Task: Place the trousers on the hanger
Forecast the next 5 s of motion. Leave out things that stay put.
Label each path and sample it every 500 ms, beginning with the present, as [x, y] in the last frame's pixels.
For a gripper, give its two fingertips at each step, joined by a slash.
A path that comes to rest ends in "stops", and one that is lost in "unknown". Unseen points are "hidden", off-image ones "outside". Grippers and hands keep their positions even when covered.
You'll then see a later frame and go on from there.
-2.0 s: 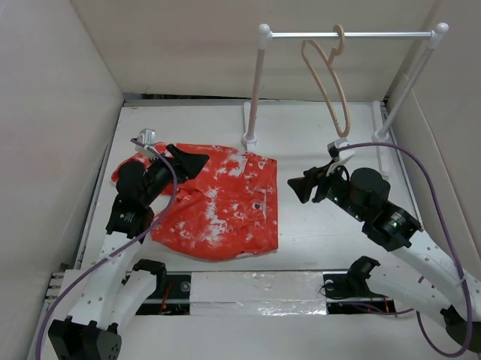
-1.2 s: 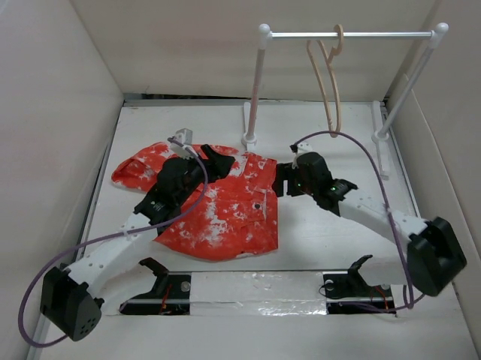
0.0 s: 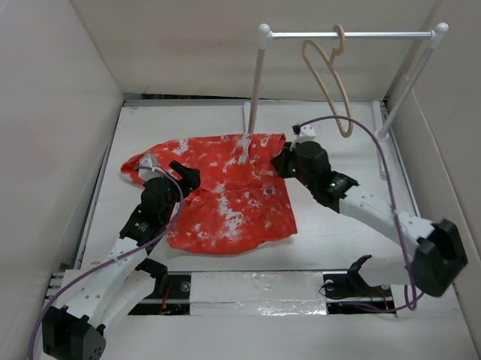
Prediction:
red and white tie-dye trousers: [222, 190] [254, 198] [256, 199] [265, 187] [264, 195] [269, 195] [269, 195] [268, 195] [268, 195] [268, 173] [289, 185]
robot's left gripper: [179, 181]/[197, 170] [171, 185]/[188, 169] [185, 185]/[188, 182] [157, 94]/[159, 93] [121, 160]/[138, 146] [144, 159]/[162, 146] [162, 151]/[177, 138] [166, 154]/[179, 140] [182, 145]/[184, 142] [161, 85]/[163, 83] [169, 164]/[172, 160]
robot's right gripper: [274, 160]/[274, 160] [315, 179]/[315, 179] [318, 181]/[318, 181] [331, 167]/[331, 167] [350, 189]/[350, 189] [356, 179]/[356, 179] [347, 176]/[347, 176] [328, 178]/[328, 178] [327, 178]/[327, 178] [345, 166]/[345, 166] [362, 167]/[362, 167]

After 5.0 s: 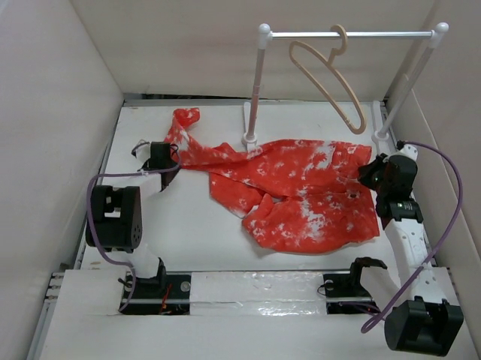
robot's left gripper: [171, 171]/[175, 165] [154, 151]/[165, 135] [156, 153]/[167, 141] [153, 140]/[154, 139] [139, 141]/[143, 135] [143, 163]/[155, 144] [153, 154]/[162, 142] [159, 151]/[160, 149] [151, 109]/[152, 108] [151, 151]/[152, 149] [161, 164]/[170, 150]
robot's right gripper: [362, 167]/[362, 167] [364, 166]/[364, 166] [362, 165]/[362, 165] [361, 162]/[361, 162] [373, 163]/[373, 163] [376, 162]/[376, 162] [375, 158]/[375, 158] [374, 158]/[374, 158] [374, 158]/[374, 158] [378, 159]/[378, 159] [382, 158]/[383, 160]

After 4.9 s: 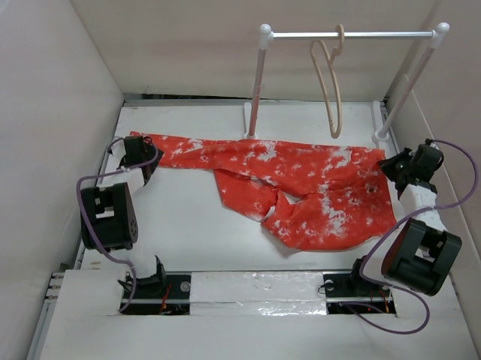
red and white tie-dye trousers: [291, 186] [289, 185] [288, 185] [284, 185] [280, 186] [270, 191] [264, 193] [263, 193] [263, 193] [269, 192] [269, 190]
robot's left gripper: [151, 169]/[160, 154] [199, 195]/[208, 188] [224, 191]/[229, 189] [217, 189]/[219, 188] [186, 173]/[188, 172] [148, 181]/[151, 179] [156, 198]/[171, 185] [173, 215]/[187, 200] [180, 193]/[182, 192] [170, 179]/[172, 178] [189, 163]/[195, 160]
robot's right gripper: [381, 162]/[381, 162] [378, 145]/[385, 152] [296, 185]/[306, 185] [289, 186]/[299, 186] [290, 183]/[299, 184] [294, 179]/[305, 181] [306, 178]/[306, 178] [258, 227]/[270, 218] [258, 226]/[262, 223] [263, 223]/[263, 223] [272, 204]/[277, 201]

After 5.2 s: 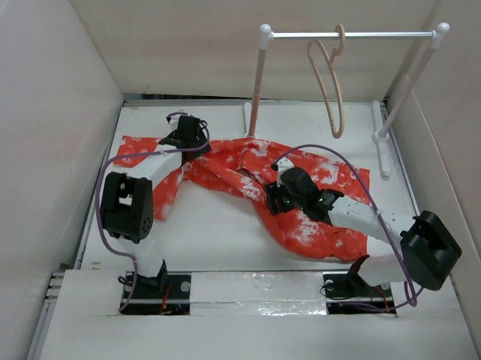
red and white tie-dye trousers: [268, 189] [268, 189] [268, 189] [267, 190] [262, 194] [255, 198] [249, 199] [249, 199] [249, 199] [254, 193] [266, 183]
robot's left gripper: [186, 157]/[205, 149] [160, 211]/[171, 197] [147, 215]/[152, 201] [153, 197]/[154, 196] [118, 137]/[119, 135] [97, 165]/[98, 162] [97, 174]/[106, 152] [223, 183]/[227, 181] [239, 198]/[247, 200] [224, 191]/[234, 193] [213, 189]/[228, 188]
robot's right gripper: [267, 204]/[279, 198] [274, 196]/[274, 196] [274, 200]/[275, 200] [274, 198]/[275, 198] [277, 196]/[278, 195] [281, 195]/[282, 194] [297, 187]/[308, 186] [345, 181]/[360, 190] [356, 184]/[367, 194] [366, 179]/[366, 179] [373, 142]/[384, 150]

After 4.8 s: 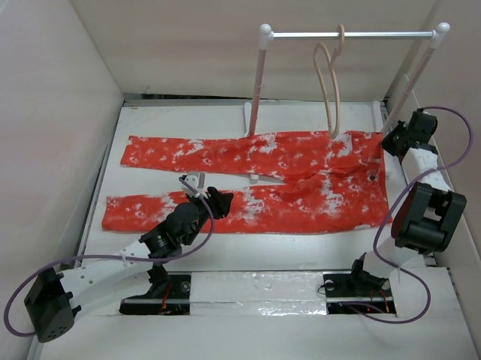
robot's left gripper: [221, 192]/[231, 192] [193, 193]/[205, 189] [193, 217]/[198, 214] [193, 203]/[198, 199] [176, 182]/[185, 172] [121, 221]/[122, 206] [124, 218]/[126, 207] [128, 181]/[129, 179] [138, 171]/[140, 170] [159, 171]/[160, 170] [153, 167]/[155, 166]
robot's right gripper: [382, 144]/[382, 144] [336, 154]/[345, 159] [273, 201]/[273, 201] [262, 209]/[262, 209] [256, 202]/[266, 199] [279, 196]/[279, 196] [278, 198]/[279, 197] [297, 195]/[299, 195] [328, 201]/[332, 203] [373, 215]/[377, 225] [373, 224]/[375, 228]

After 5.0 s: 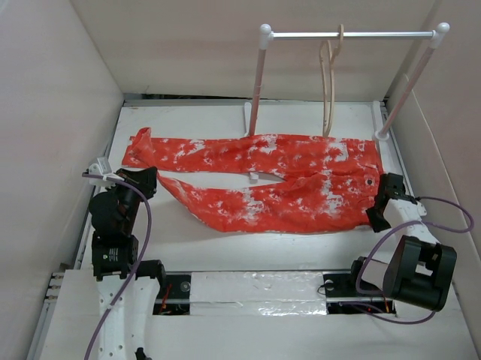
red and white tie-dye trousers: [274, 182] [276, 185] [272, 183] [269, 177] [265, 170] [265, 168] [266, 167] stops
robot's left gripper: [153, 167]/[155, 166] [147, 166]/[149, 165] [140, 163]/[142, 161] [128, 170]/[129, 168] [119, 159]/[120, 157] [114, 158]/[115, 156] [121, 140]/[122, 139] [131, 130]/[133, 128] [127, 146]/[141, 133] [141, 167]/[154, 153] [150, 176]/[161, 161]
robot's right gripper: [373, 223]/[375, 229] [397, 208]/[397, 208] [408, 189]/[408, 189] [392, 172]/[392, 172] [388, 155]/[388, 155] [376, 152]/[376, 152] [371, 148]/[371, 148] [368, 146]/[368, 146] [360, 130]/[373, 142] [351, 165]/[351, 165] [349, 191]/[358, 201]

